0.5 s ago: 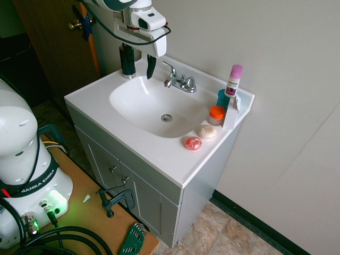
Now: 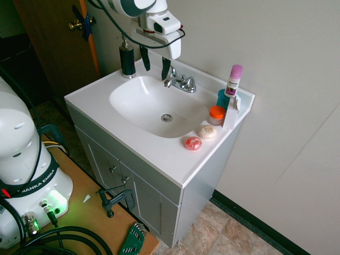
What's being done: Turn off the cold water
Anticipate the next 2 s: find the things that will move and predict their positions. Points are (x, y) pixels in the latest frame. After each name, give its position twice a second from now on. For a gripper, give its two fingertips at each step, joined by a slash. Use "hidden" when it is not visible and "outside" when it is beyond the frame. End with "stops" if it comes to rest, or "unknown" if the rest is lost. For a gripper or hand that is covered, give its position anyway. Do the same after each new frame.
robot gripper: (148, 71)/(163, 80) (174, 76)/(188, 84) (182, 83)/(196, 91) (190, 87)/(204, 95) (199, 90)/(212, 97)

